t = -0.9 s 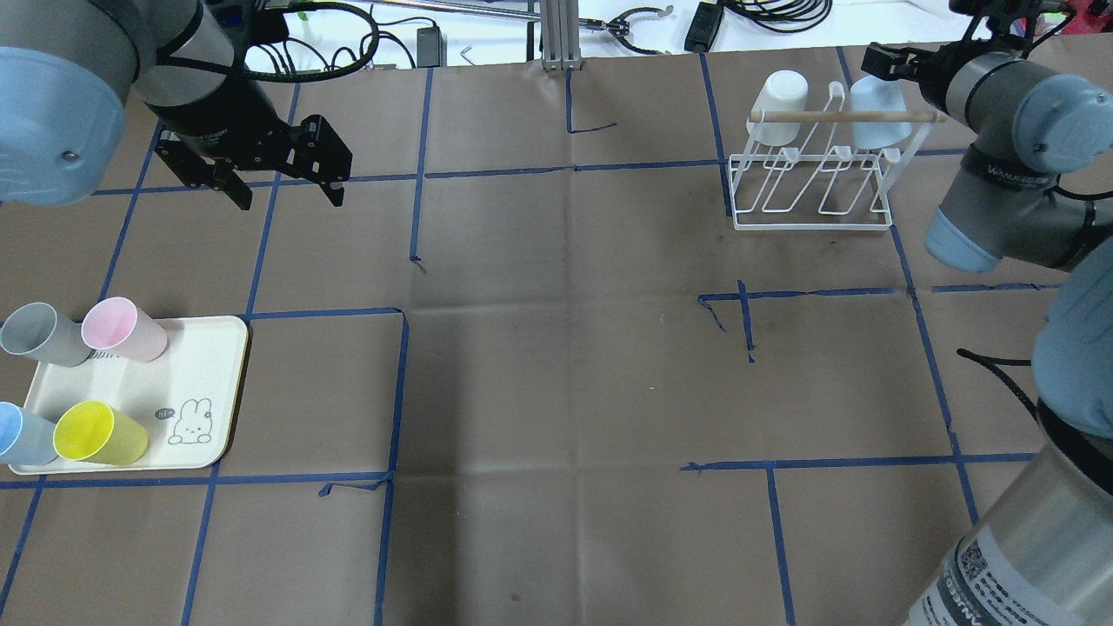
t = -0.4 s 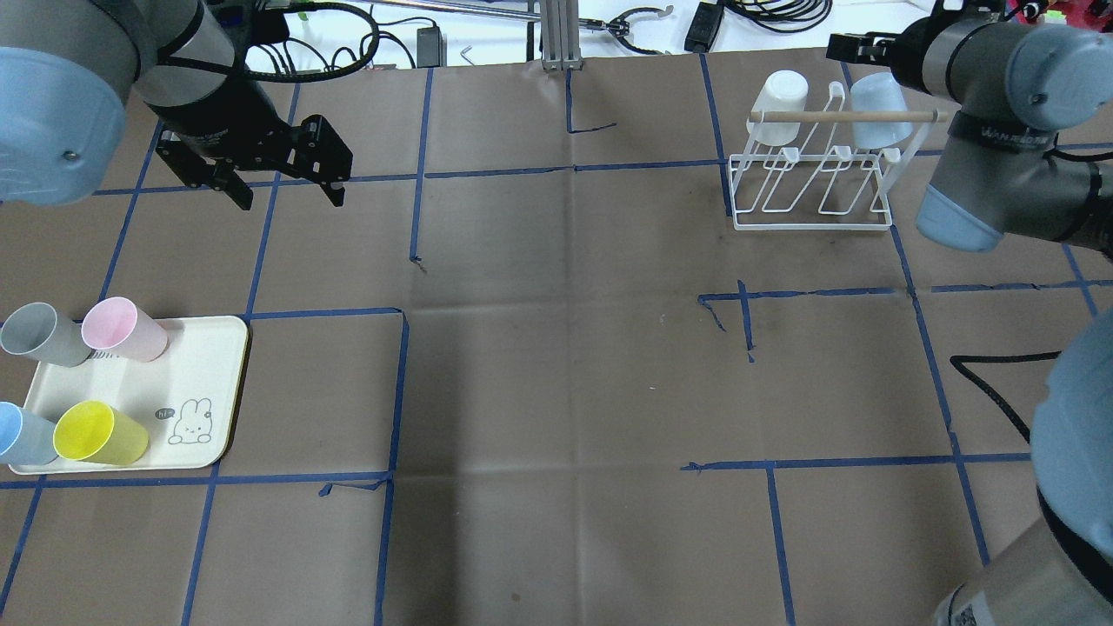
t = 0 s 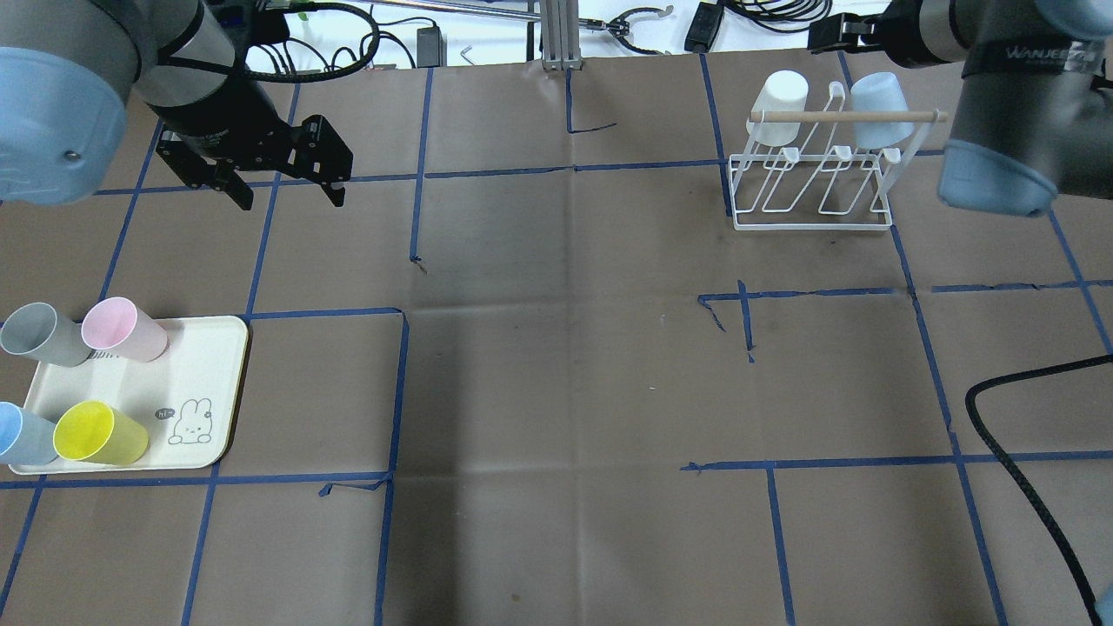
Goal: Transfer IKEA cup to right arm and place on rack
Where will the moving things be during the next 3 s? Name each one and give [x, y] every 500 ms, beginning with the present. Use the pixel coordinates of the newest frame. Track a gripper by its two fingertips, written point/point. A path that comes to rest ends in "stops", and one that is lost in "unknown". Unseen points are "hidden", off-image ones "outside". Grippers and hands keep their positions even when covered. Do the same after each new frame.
robot's right gripper: [816, 47]/[888, 50] [763, 141]/[846, 142] [732, 232]/[825, 232] stops

